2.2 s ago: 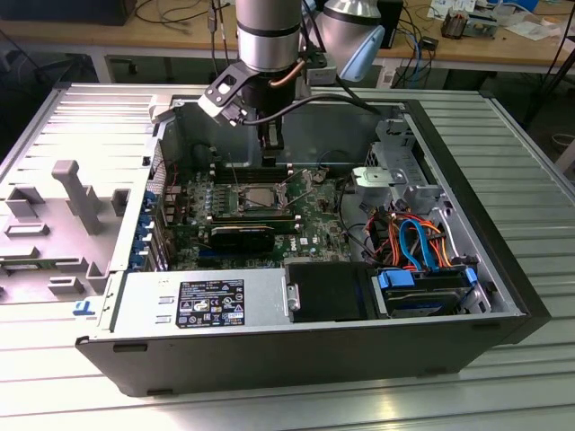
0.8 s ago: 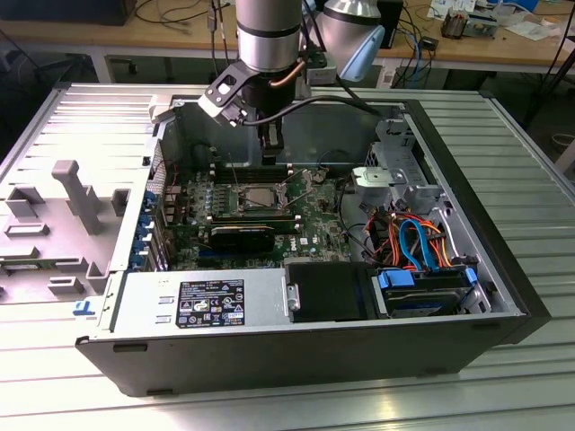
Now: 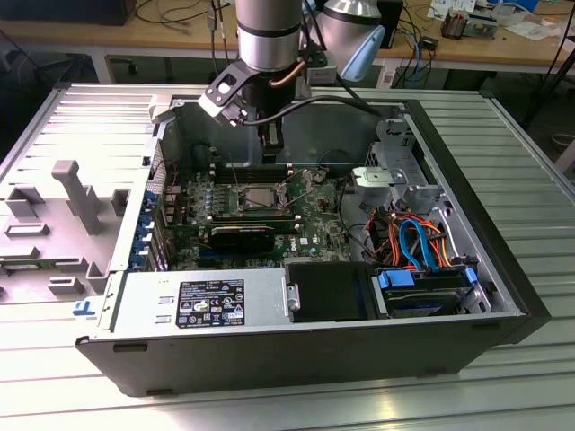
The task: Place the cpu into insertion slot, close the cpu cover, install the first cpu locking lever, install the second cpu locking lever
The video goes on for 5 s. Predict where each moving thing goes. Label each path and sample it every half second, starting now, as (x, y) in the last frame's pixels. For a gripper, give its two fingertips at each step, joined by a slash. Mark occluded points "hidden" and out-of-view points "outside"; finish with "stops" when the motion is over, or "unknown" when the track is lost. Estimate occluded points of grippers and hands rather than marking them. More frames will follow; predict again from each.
gripper: (268, 162)/(268, 162) (269, 161)/(269, 160) (271, 160)/(271, 160) (273, 160)/(272, 160) (274, 159)/(274, 159) (276, 159)/(276, 159) (279, 159)/(279, 159) (282, 164)/(282, 164) stops

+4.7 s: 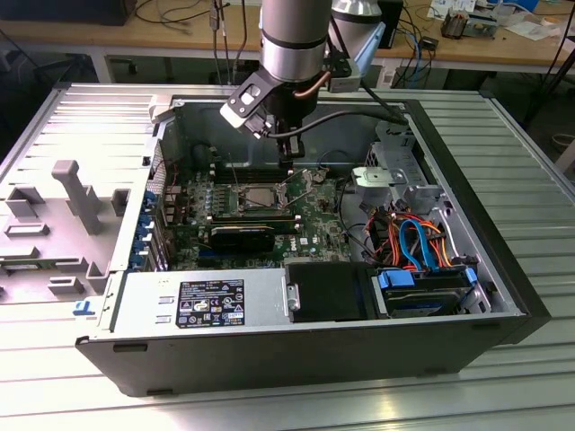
gripper: (285, 167)/(284, 167) (285, 168)/(285, 168) (285, 169)/(285, 169) (286, 171)/(286, 170) (288, 171)/(288, 171) (290, 171)/(290, 171) (292, 171)/(292, 171) stops

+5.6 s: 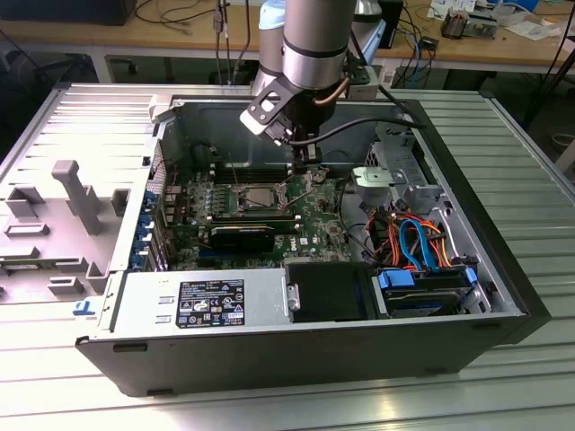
gripper: (299, 172)/(299, 172) (300, 172)/(300, 172) (301, 172)/(301, 172) (302, 173)/(302, 172) (304, 173)/(304, 173) (306, 173)/(306, 173) (309, 173)/(309, 173) (311, 174)/(311, 174) (314, 175)/(314, 174) stops

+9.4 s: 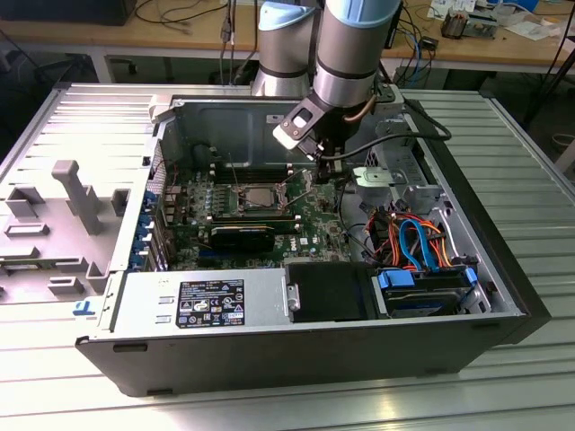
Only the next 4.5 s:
metal CPU socket cover: (297, 187) (292, 185) (288, 184) (286, 183) (282, 183) (275, 187) (261, 198) stops
gripper: (320, 182)/(319, 181) (310, 182)/(309, 181) (301, 182)/(301, 182) (298, 184)/(298, 184) (293, 186)/(293, 186) (287, 186)/(287, 186) (283, 186)/(283, 186) (270, 190)/(270, 189) (256, 194)/(256, 193) (249, 198)/(249, 198)

